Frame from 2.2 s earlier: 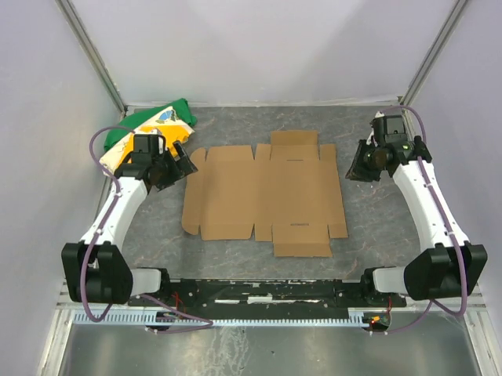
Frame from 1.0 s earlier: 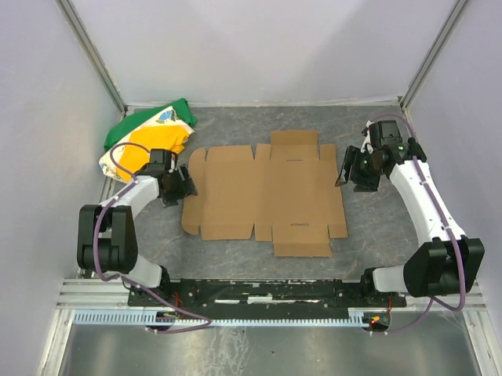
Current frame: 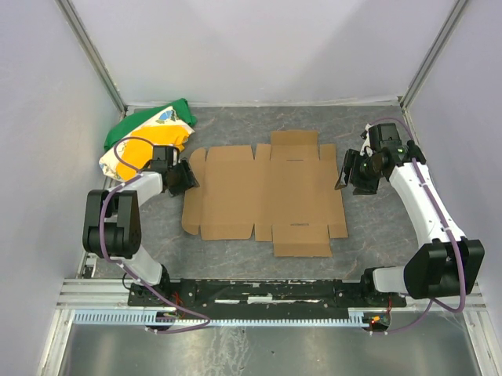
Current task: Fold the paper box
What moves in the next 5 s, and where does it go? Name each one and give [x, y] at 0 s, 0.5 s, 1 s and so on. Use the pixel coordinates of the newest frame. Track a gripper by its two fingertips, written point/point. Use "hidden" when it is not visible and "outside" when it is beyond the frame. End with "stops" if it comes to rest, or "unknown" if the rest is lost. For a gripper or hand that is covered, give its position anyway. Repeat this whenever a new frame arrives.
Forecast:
brown cardboard box blank: [265, 193] [270, 189] [268, 174] [275, 175] [275, 182] [284, 194] [284, 196] [286, 196] [291, 197] [290, 190] [290, 189]
robot's left gripper: [185, 192]/[199, 186] [195, 189]/[195, 189] [197, 141]/[197, 141] [226, 129]/[226, 129] [235, 129]/[235, 129] [251, 138]/[251, 138] [243, 141]/[243, 141] [240, 144]/[240, 144] [244, 142]/[244, 142] [244, 135]/[244, 135] [244, 135]/[244, 135]
robot's right gripper: [335, 186]/[353, 193] [335, 190]/[353, 196] [336, 190]/[352, 196] [325, 190]/[340, 197] [311, 190]/[323, 197] [299, 205]/[312, 209] [283, 184]/[296, 185] [279, 218]/[294, 209] [261, 231]/[275, 217] [256, 243]/[267, 228] [259, 240]/[270, 228]

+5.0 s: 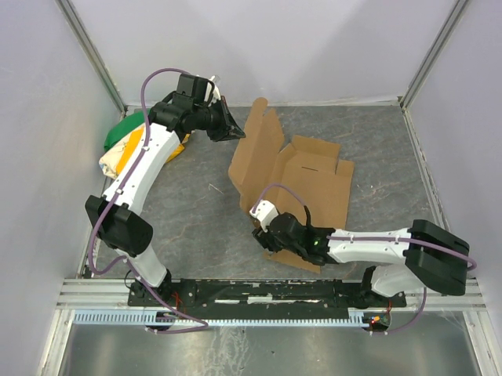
robot's left gripper: [244, 135]/[244, 135] [243, 138]/[243, 138] [244, 141]/[244, 141] [244, 141]/[244, 141] [245, 140]/[245, 140] [246, 140]/[246, 140] [245, 142]/[245, 142] [246, 145]/[246, 145] [245, 150]/[245, 150] [244, 152]/[244, 152] [241, 154]/[241, 154]
robot's right gripper: [259, 241]/[270, 228] [268, 226]/[276, 220] [274, 214]/[281, 210] [266, 226]/[277, 218] [261, 247]/[270, 235] [258, 230]/[266, 222] [262, 219]/[267, 216] [267, 203]/[268, 202] [260, 206]/[263, 205] [278, 165]/[291, 161] [267, 149]/[277, 148]

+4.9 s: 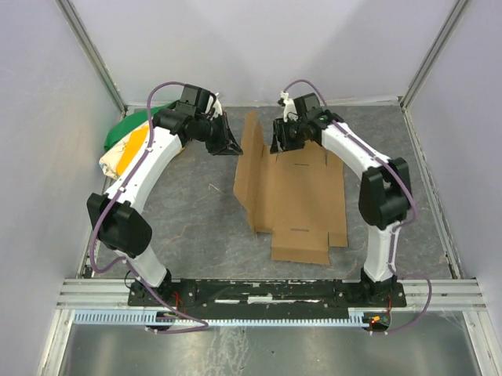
brown cardboard box blank: [292, 192] [292, 192] [292, 192] [292, 192] [292, 192] [291, 193] [287, 201] [290, 200] [293, 196] stops
robot's right gripper: [270, 151]/[282, 149] [269, 136]/[277, 136] [271, 143]/[279, 143] [272, 155]/[279, 154] [267, 139]/[282, 143] [262, 138]/[270, 142] [271, 152]/[278, 155] [277, 161]/[284, 163] [284, 170]/[292, 171] [316, 141]/[334, 140] [318, 142]/[336, 136]

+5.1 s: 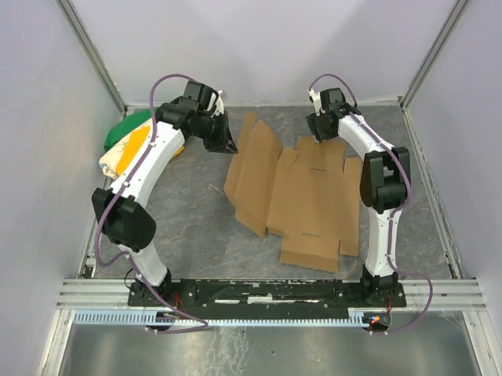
brown cardboard box blank: [295, 195] [293, 195] [293, 195] [293, 196] [288, 194] [272, 189] [254, 189] [249, 190] stops
robot's left gripper: [237, 152]/[237, 152] [236, 153]/[236, 153] [236, 153]/[236, 153] [236, 153]/[236, 153] [242, 144]/[242, 144] [254, 117]/[254, 117] [263, 100]/[263, 100] [248, 119]/[254, 118] [210, 140]/[215, 138] [212, 125]/[218, 122] [212, 141]/[217, 139]
robot's right gripper: [319, 140]/[337, 133] [325, 134]/[343, 130] [324, 137]/[338, 136] [319, 146]/[331, 142] [320, 151]/[326, 149] [322, 167]/[324, 167] [317, 198]/[323, 203] [316, 165]/[337, 175] [294, 144]/[317, 149] [290, 149]/[313, 152] [288, 145]/[303, 148]

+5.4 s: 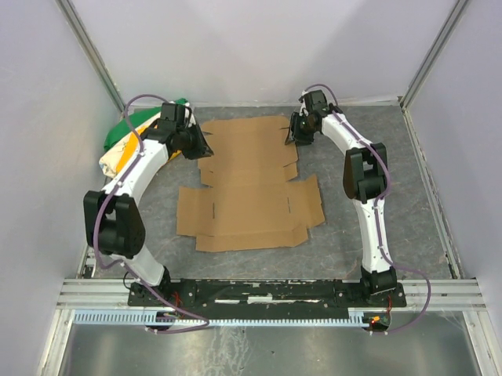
brown cardboard box blank: [249, 190] [252, 192] [255, 194] [260, 196] [267, 204] [269, 209] [270, 214] [270, 215] [269, 218] [277, 213] [282, 185]
robot's left gripper: [211, 154]/[213, 154] [237, 192]/[237, 192] [252, 221]/[252, 221] [254, 231]/[254, 231] [265, 210]/[266, 210] [252, 123]/[274, 132] [251, 121]/[272, 142] [253, 125]/[267, 146] [259, 142]/[264, 152] [257, 142]/[257, 142] [252, 130]/[252, 130]
robot's right gripper: [286, 142]/[295, 144] [287, 146]/[290, 147] [294, 141]/[294, 141] [305, 153]/[305, 153] [311, 162]/[311, 162] [313, 172]/[313, 172] [313, 177]/[313, 177] [314, 178]/[314, 178] [313, 178]/[313, 178] [315, 178]/[315, 178] [317, 168]/[342, 164]

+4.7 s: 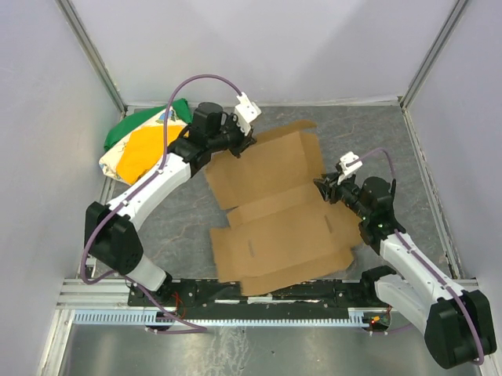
brown cardboard box blank: [281, 210] [282, 174] [276, 194] [274, 204] [276, 202] [276, 203] [276, 204] [276, 204] stops
robot's left gripper: [256, 140]/[256, 140] [254, 127]/[254, 127] [259, 145]/[259, 145] [265, 154]/[265, 154] [265, 147]/[265, 147] [264, 155]/[264, 155] [263, 155]/[263, 155] [262, 155]/[262, 155] [261, 160]/[261, 160] [262, 162]/[262, 162] [260, 165]/[260, 165]
robot's right gripper: [313, 180]/[321, 175] [322, 163]/[349, 165] [316, 189]/[337, 200] [324, 219]/[330, 224] [318, 236]/[330, 248] [313, 231]/[323, 243] [308, 233]/[317, 244] [313, 231]/[320, 239] [311, 221]/[319, 230] [305, 211]/[312, 218] [323, 201]/[323, 201]

